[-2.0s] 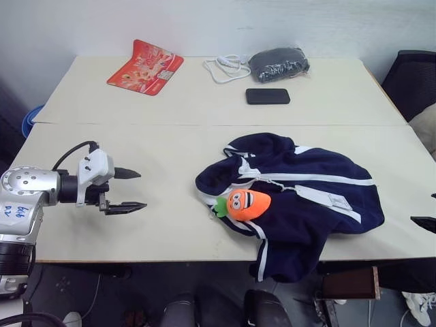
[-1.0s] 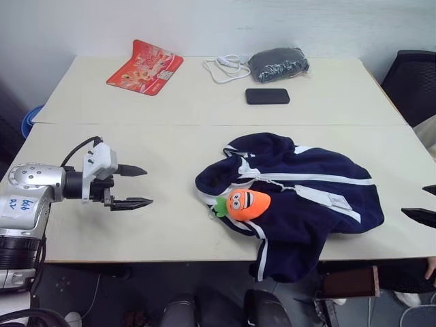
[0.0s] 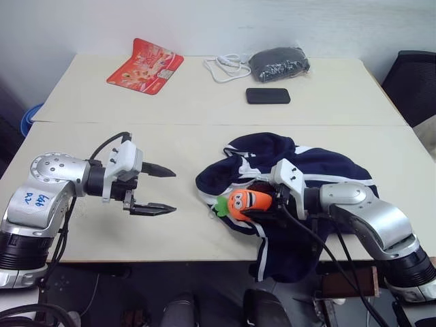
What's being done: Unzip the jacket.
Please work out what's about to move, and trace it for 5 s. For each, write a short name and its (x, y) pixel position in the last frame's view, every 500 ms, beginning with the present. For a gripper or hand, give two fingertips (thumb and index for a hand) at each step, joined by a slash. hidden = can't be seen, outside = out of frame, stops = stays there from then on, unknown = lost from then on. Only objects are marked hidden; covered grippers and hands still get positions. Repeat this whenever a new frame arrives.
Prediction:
orange carrot plush toy: (245, 204) (261, 183) (381, 189) (419, 199) (422, 201) (422, 201) (421, 200) (415, 196) (420, 200) (421, 201) (423, 204)
navy jacket with white stripes: (290, 196) (290, 196) (286, 195) (289, 196) (294, 198) (294, 198) (289, 197) (266, 197) (240, 209) (234, 211) (235, 212)
white paper zipper tag: hidden (324, 198) (319, 197) (323, 198) (328, 200) (328, 199) (323, 199) (299, 204) (271, 218) (262, 219) (264, 219)
left gripper: (176, 175)/(176, 208) (184, 169)/(185, 203) (200, 164)/(201, 198) (204, 164)/(204, 199) (228, 184)/(218, 216) (236, 198)/(227, 221) (224, 208)/(222, 214) (193, 215)/(191, 220) (164, 229)/(163, 234) (160, 222)/(160, 243) (153, 194)/(153, 229)
right gripper: (247, 187)/(240, 213) (264, 172)/(259, 182) (381, 183)/(377, 190) (417, 181)/(424, 201) (404, 200)/(404, 232) (384, 219)/(382, 246) (355, 222)/(354, 228) (339, 216)/(339, 221) (321, 231)/(321, 236) (323, 219)/(322, 245) (318, 194)/(316, 235)
human hand: outside outside (422, 272)/(431, 279) (426, 277)/(434, 283) (426, 283)/(434, 290) (423, 283)/(432, 290) (423, 282)/(430, 289) (417, 277)/(425, 284) (419, 281)/(428, 287) (426, 282)/(433, 286) outside

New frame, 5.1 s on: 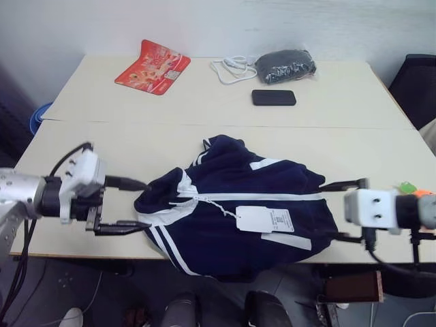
white paper zipper tag: (264, 219) (264, 219) (263, 218) (262, 210) (263, 206) (265, 197) (274, 190) (282, 186) (271, 193) (265, 199) (268, 201)
left gripper: (151, 187)/(151, 225) (169, 180)/(168, 217) (180, 179)/(178, 215) (180, 178)/(179, 214) (186, 177)/(185, 212) (210, 173)/(207, 204) (206, 172)/(204, 205) stops
right gripper: (316, 189)/(314, 232) (285, 200)/(284, 239) (267, 201)/(268, 230) (263, 205)/(268, 213) (259, 204)/(260, 208) (256, 195)/(256, 198) (271, 188)/(271, 192) (290, 184)/(290, 188) (302, 178)/(304, 197) (296, 177)/(296, 204) (255, 187)/(242, 205)

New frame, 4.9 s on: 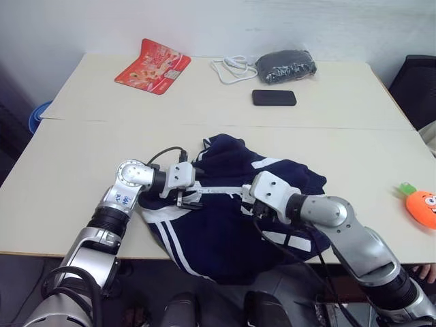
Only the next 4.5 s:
white paper zipper tag: (268, 201) (268, 202) (275, 196) (274, 191) (273, 187) hidden (342, 167) hidden (382, 176) (361, 181)
left gripper: (204, 172)/(202, 207) (206, 174)/(203, 209) (206, 174)/(203, 209) (207, 174)/(203, 209) (207, 174)/(203, 208) (206, 172)/(203, 207) (207, 172)/(204, 206) (206, 172)/(204, 206) (201, 172)/(200, 206) (138, 155)/(140, 183)
right gripper: (253, 186)/(242, 204) (260, 192)/(243, 208) (262, 188)/(253, 211) (261, 182)/(256, 196) (257, 179)/(255, 183) (280, 176)/(278, 179) (324, 172)/(322, 176) (414, 161)/(413, 166) (356, 174)/(354, 177) (413, 191)/(429, 206)
human hand: (414, 271)/(421, 279) (413, 270)/(420, 278) (414, 271)/(421, 279) (413, 271)/(420, 278) (412, 270)/(420, 277) (413, 271)/(420, 279) (424, 276)/(431, 283) (422, 279)/(431, 283) (422, 277)/(431, 281) (409, 262)/(417, 270)

